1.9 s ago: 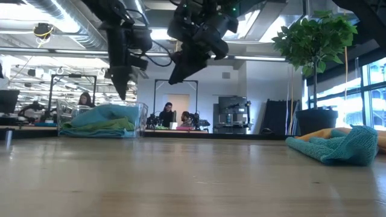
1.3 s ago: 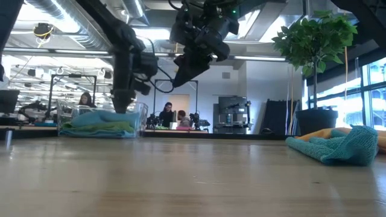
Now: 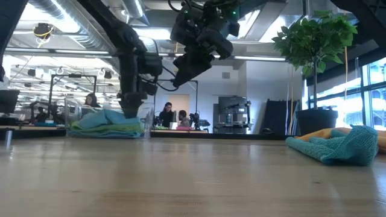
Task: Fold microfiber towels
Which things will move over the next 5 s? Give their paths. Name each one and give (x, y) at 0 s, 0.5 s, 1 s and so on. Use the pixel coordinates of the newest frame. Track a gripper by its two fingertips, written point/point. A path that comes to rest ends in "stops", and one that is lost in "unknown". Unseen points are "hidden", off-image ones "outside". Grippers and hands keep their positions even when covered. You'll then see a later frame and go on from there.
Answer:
clear plastic bin: (109, 119) (110, 119) (110, 119) (111, 119) (112, 119) (112, 119) (109, 119) (104, 119) (97, 118) (90, 118) (87, 118)
light blue folded towel: (109, 118) (109, 119) (110, 120) (111, 121) (112, 121) (112, 121) (108, 120) (103, 120) (96, 120) (89, 120) (86, 120)
green folded towel: (107, 128) (108, 128) (109, 128) (110, 128) (110, 128) (110, 128) (107, 128) (102, 128) (95, 128) (87, 128) (84, 128)
blue folded towel: (106, 134) (106, 134) (107, 134) (108, 134) (109, 134) (109, 134) (105, 134) (100, 134) (93, 134) (86, 135) (83, 135)
robot's left gripper: (131, 123)/(133, 124) (134, 111)/(137, 113) (108, 111)/(111, 112) (102, 125)/(104, 127) (103, 93)/(105, 93) (95, 98)/(99, 102) (80, 113)/(85, 119) (86, 108)/(91, 115) (77, 111)/(81, 118) (72, 102)/(76, 108) (74, 89)/(75, 90)
robot's right gripper: (179, 80)/(175, 82) (176, 81)/(172, 84) (180, 92)/(176, 94) (171, 86)/(167, 88) (171, 87)/(167, 89) (188, 98)/(182, 101) (186, 109)/(181, 114) (180, 105)/(173, 109) (201, 108)/(190, 113) (186, 116)/(179, 116) (189, 101)/(187, 98)

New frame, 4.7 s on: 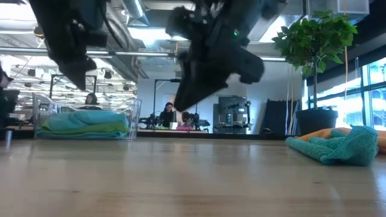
clear plastic bin: (87, 118) (87, 118) (90, 118) (95, 119) (99, 119) stops
light blue folded towel: (86, 120) (86, 120) (89, 120) (93, 120) (97, 120) stops
green folded towel: (84, 128) (84, 128) (87, 128) (91, 128) (95, 128) stops
blue folded towel: (83, 135) (83, 135) (86, 135) (90, 135) (95, 135) stops
robot's left gripper: (79, 85)/(83, 90) (60, 100)/(60, 100) (45, 118)/(45, 118) (56, 113)/(56, 113) (65, 107)/(65, 108) (65, 111)/(65, 111) (70, 106)/(70, 106) (129, 77)/(129, 77) (154, 34)/(154, 33) (168, 27)/(168, 24) outside
robot's right gripper: (180, 107)/(177, 104) (205, 100)/(203, 95) (225, 92)/(225, 89) (228, 95)/(228, 93) (227, 94)/(226, 92) (227, 94)/(226, 92) (226, 91)/(224, 91) (230, 77)/(226, 75) (355, 76)/(335, 80) outside/(363, 128) outside/(372, 138)

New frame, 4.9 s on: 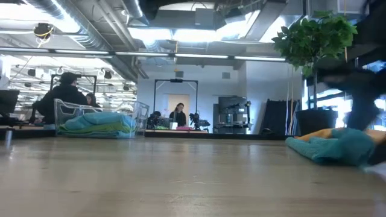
teal microfiber towel: (335, 147) (338, 143) (321, 126) (315, 128) (314, 128) (311, 125) (307, 123) (303, 121) (278, 117) (253, 114) (225, 120)
robot's left gripper: outside (261, 18)/(263, 15) (286, 74)/(291, 72) (285, 78)/(290, 75) (280, 83)/(286, 80) (281, 84)/(286, 80) (281, 83)/(286, 79) (274, 84)/(278, 84) (267, 74)/(267, 74) (224, 55)/(224, 55) (174, 61)/(174, 61)
robot's right gripper: (384, 159)/(352, 146) (369, 120)/(366, 119) (314, 79)/(314, 78) (292, 75)/(291, 74) (292, 74)/(292, 73) (290, 70)/(289, 70) (277, 53)/(276, 53) (270, 55)/(270, 55) (265, 43)/(265, 41) (263, 36)/(264, 33) (257, 96)/(255, 94)

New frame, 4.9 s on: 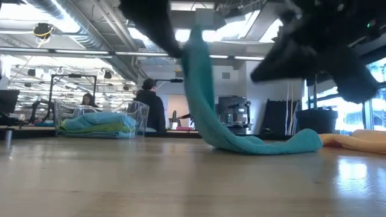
teal microfiber towel: (230, 115) (204, 144) (204, 144) (203, 143) (203, 143) (202, 143) (205, 141) (211, 141) (248, 144) (277, 154) (288, 157)
robot's left gripper: (181, 56)/(181, 56) (150, 72)/(151, 72) (157, 68)/(157, 68) (160, 66)/(160, 66) (161, 66)/(161, 66) (160, 66)/(160, 66) (161, 66)/(161, 66) (161, 65)/(161, 65) (156, 56)/(153, 52) (205, 98)/(207, 100) (197, 103)/(191, 96)
robot's right gripper: (254, 77)/(252, 75) (254, 124)/(252, 122) (265, 136)/(255, 129) (259, 147)/(249, 138) (257, 144)/(252, 139) (252, 135)/(251, 134) (251, 118)/(250, 117) (271, 118)/(270, 117) (329, 118)/(328, 117) outside outside

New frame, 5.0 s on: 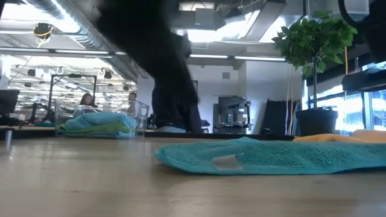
teal microfiber towel: (288, 157) (287, 157) (288, 157) (286, 152) (279, 138) (255, 118) (208, 87) (178, 71) (174, 74) (171, 78) (178, 89)
robot's left gripper: (197, 103)/(191, 96) (173, 95)/(144, 108) (177, 147)/(152, 171) (180, 150)/(165, 166) (170, 134)/(170, 134) (167, 53)/(167, 53) outside outside (125, 3)/(125, 3) (134, 17)/(134, 17) (119, 18)/(119, 18)
robot's right gripper: outside outside outside outside outside (338, 60)/(338, 60) (268, 8)/(268, 7) (262, 14)/(262, 13) (243, 41)/(243, 41) (212, 46)/(212, 46) (242, 36)/(242, 36)

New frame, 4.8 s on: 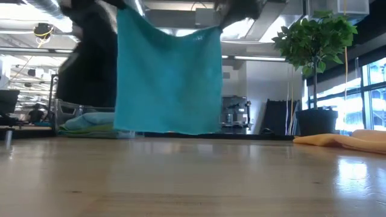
teal microfiber towel: (168, 80) (191, 102) (210, 115) (205, 122) (191, 127) (193, 132) (190, 136) (192, 139) (199, 141) (205, 143) (208, 143)
robot's left gripper: (125, 9)/(125, 9) (117, 55)/(117, 55) (90, 66)/(90, 66) (64, 83)/(64, 83) (90, 101)/(90, 101) (109, 105)/(109, 105) (98, 121)/(98, 121) (106, 123)/(106, 123) (109, 121)/(109, 124) (116, 117)/(117, 120) (127, 106)/(129, 109)
robot's right gripper: (220, 26)/(220, 26) (287, 78)/(287, 78) (355, 108)/(355, 108) (366, 108)/(366, 108) (282, 104)/(282, 104) (269, 113)/(269, 113) (259, 114)/(259, 114) (263, 133)/(263, 133) (262, 130)/(262, 130) (262, 130)/(260, 127) (261, 118)/(257, 109)

